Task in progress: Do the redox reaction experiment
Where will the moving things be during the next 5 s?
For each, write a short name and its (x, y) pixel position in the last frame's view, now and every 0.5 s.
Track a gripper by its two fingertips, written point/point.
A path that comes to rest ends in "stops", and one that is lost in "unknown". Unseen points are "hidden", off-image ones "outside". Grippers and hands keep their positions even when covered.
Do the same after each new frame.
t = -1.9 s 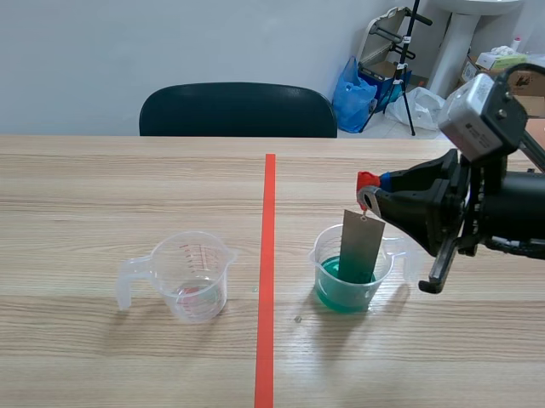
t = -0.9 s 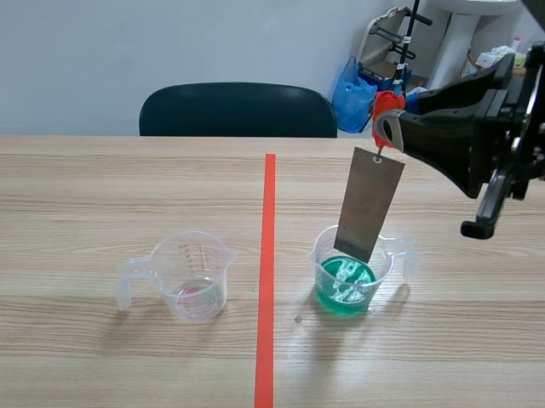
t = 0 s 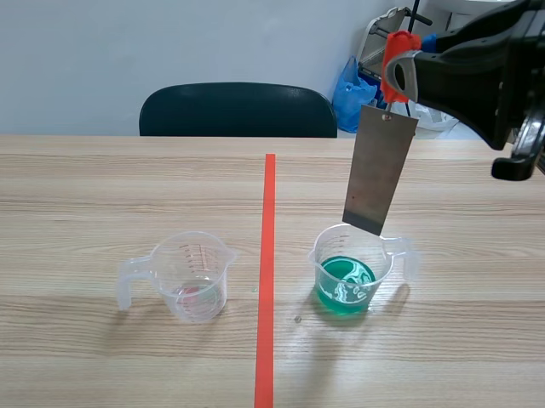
robot's left gripper: outside outside outside outside outside outside outside outside outside outside (1, 162)/(1, 162)

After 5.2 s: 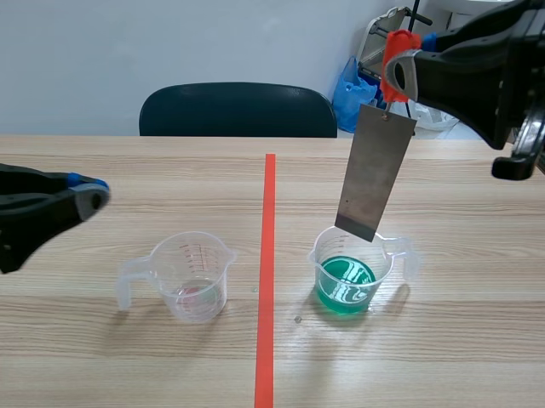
robot's left gripper: (88, 180)/(88, 180) (239, 190)/(239, 190) (270, 195)/(270, 195) (296, 202)/(296, 202) (295, 205)/(295, 205) (140, 196)/(140, 196) outside outside outside outside outside

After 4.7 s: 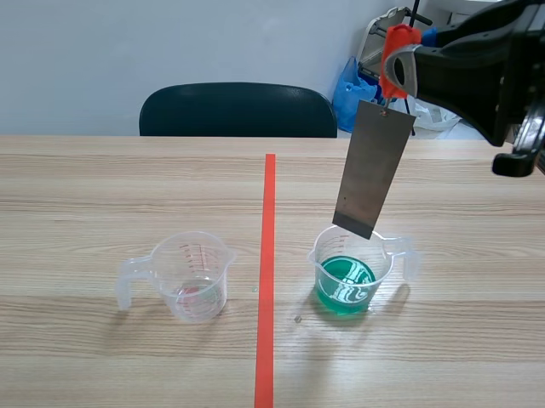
metal strip with red alligator clip: (377, 150) (377, 150) (377, 150) (377, 150) (377, 150) (377, 150) (377, 150) (375, 136) (326, 122) (215, 146) (158, 180)
robot's right gripper: (400, 58)/(401, 57) (400, 58)/(401, 57) (400, 58)/(401, 57) (400, 58)/(401, 57) (400, 58)/(401, 57) (400, 58)/(401, 57) (400, 58)/(401, 57) (400, 56)/(401, 54) (348, 31)/(349, 30) (201, 42)/(202, 40) (116, 92)/(117, 90)

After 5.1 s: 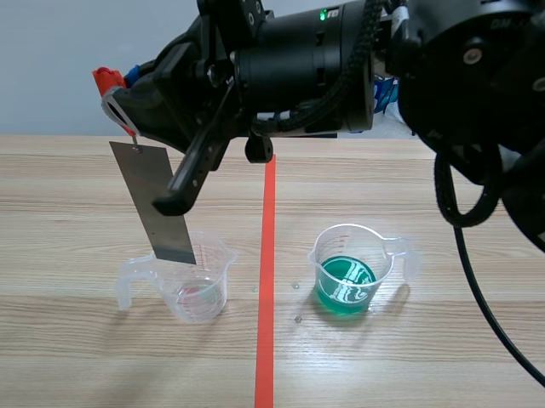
metal strip with red alligator clip: (150, 186) (156, 189) (156, 189) (156, 189) (155, 190) (155, 190) (155, 190) (155, 190) (155, 190) (155, 190) (159, 192)

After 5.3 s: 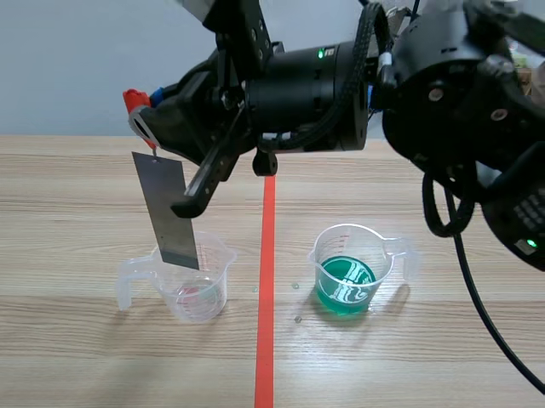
metal strip with red alligator clip: (165, 196) (180, 234) (187, 241) (183, 256) (177, 275) (175, 286) stops
robot's right gripper: (144, 116)/(145, 115) (156, 178)/(157, 177) (163, 186)/(163, 185) (166, 187)/(167, 186) (139, 264)/(165, 186) (141, 277)/(169, 187) stops

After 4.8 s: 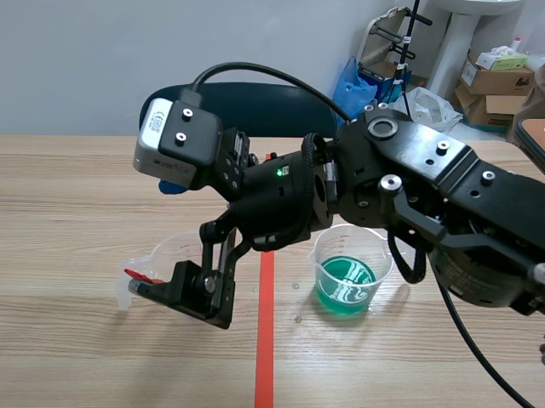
robot's right gripper: (139, 275)/(167, 186) (139, 276)/(167, 186) (139, 276)/(167, 186) (139, 276)/(167, 186) (139, 286)/(168, 194) (196, 256)/(244, 159) (330, 195)/(391, 116) (388, 154)/(467, 80) (402, 139)/(486, 70) stops

